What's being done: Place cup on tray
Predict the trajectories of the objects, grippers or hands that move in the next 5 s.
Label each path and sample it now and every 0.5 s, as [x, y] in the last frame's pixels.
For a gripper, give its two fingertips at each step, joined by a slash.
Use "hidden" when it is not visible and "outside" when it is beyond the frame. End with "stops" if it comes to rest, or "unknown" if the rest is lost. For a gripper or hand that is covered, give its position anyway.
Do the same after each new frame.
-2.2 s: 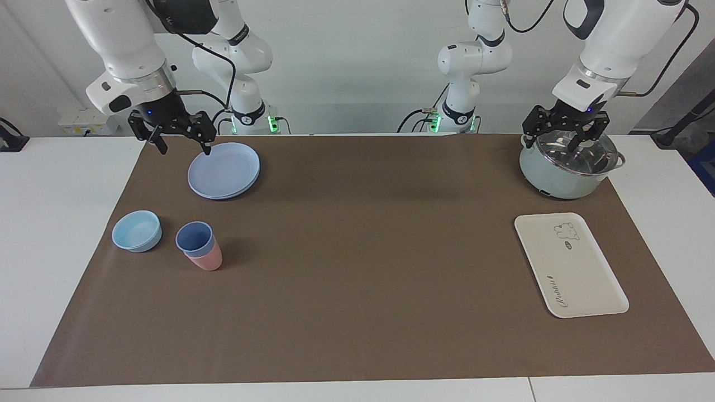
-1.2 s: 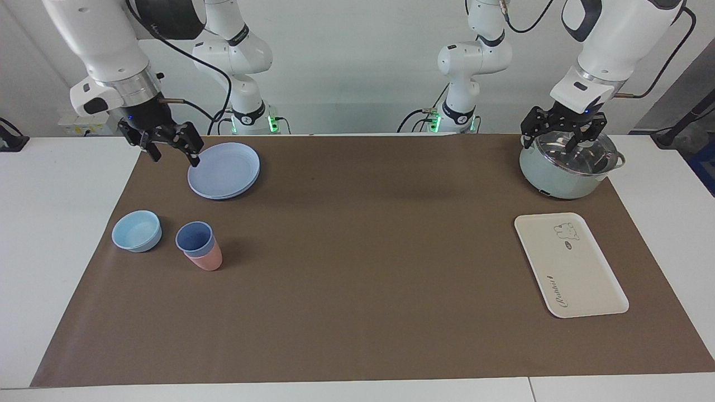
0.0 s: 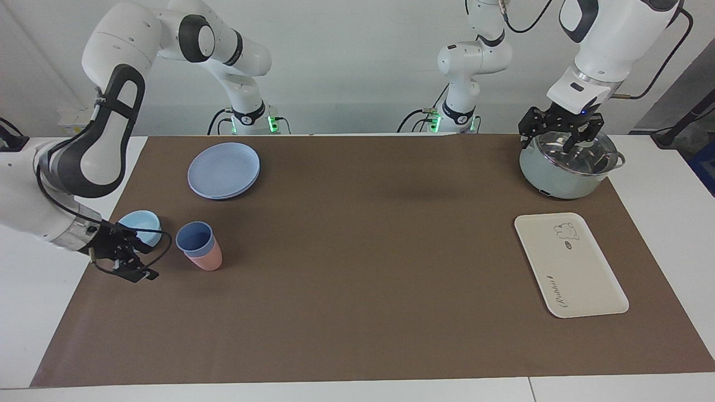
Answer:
blue cup: [198, 242] [198, 242] [198, 242] [198, 242] [209, 238] [228, 228] [271, 207] [317, 185] [346, 173] [355, 171] [360, 166]
pink cup: [202, 250] [202, 250] [202, 250] [203, 250] [214, 246] [233, 237] [274, 217] [318, 197] [344, 184] [352, 183] [352, 185]
robot's left gripper: [527, 145]/[566, 149] [518, 146]/[556, 150] [517, 146]/[555, 150] [515, 146]/[553, 150] [514, 146]/[552, 150] [511, 147]/[549, 150] [456, 150]/[490, 149] [403, 146]/[431, 143] [375, 148]/[399, 147] [364, 164]/[380, 162] [375, 164]/[377, 164]
robot's right gripper: [150, 252]/[155, 276] [173, 254]/[177, 279] [191, 251]/[193, 276] [203, 248]/[204, 273] [215, 246]/[215, 268] [236, 234]/[238, 255] [277, 213]/[281, 237] [317, 192]/[322, 216] [343, 181]/[351, 204] stops

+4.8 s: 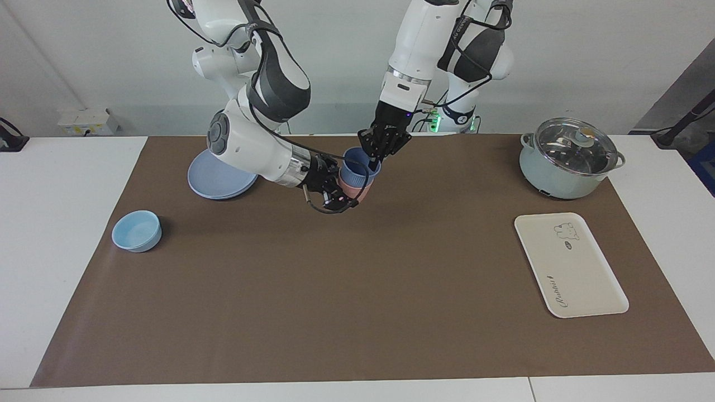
blue cup: [356, 171] [369, 162] [435, 182] [520, 207] [577, 231] [570, 237] stops
pink cup: [353, 183] [347, 189] [288, 210] [242, 226] [223, 239] [219, 241] [218, 242] stops
robot's left gripper: [372, 169]/[374, 168] [383, 157]/[385, 157] [442, 173]/[444, 173] [543, 202]/[545, 202] [601, 229]/[603, 229] [585, 235]/[594, 235] [581, 218]/[613, 220] [539, 174]/[576, 181] [479, 168]/[514, 172] [501, 149]/[538, 152] [517, 151]/[555, 155]
robot's right gripper: [349, 181]/[356, 204] [342, 186]/[347, 209] [284, 210]/[284, 234] [242, 222]/[237, 245] [229, 235]/[224, 257] [228, 238]/[223, 260] [227, 239]/[221, 261] [218, 236]/[211, 262] [196, 229]/[189, 253] [166, 211]/[170, 231] [179, 180]/[207, 190]

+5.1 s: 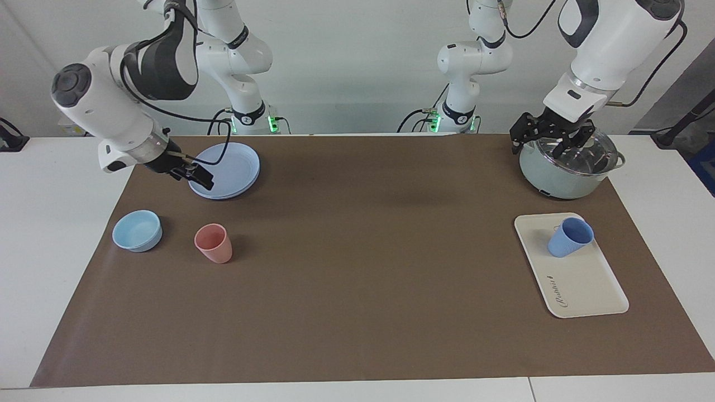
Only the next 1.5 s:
robot's left gripper: [517, 151]/[555, 155] [520, 144]/[559, 147] [519, 139]/[558, 142] [521, 137]/[560, 140]
robot's right gripper: [182, 178]/[211, 186] [188, 158]/[224, 162] [160, 146]/[201, 149] [162, 147]/[203, 150]

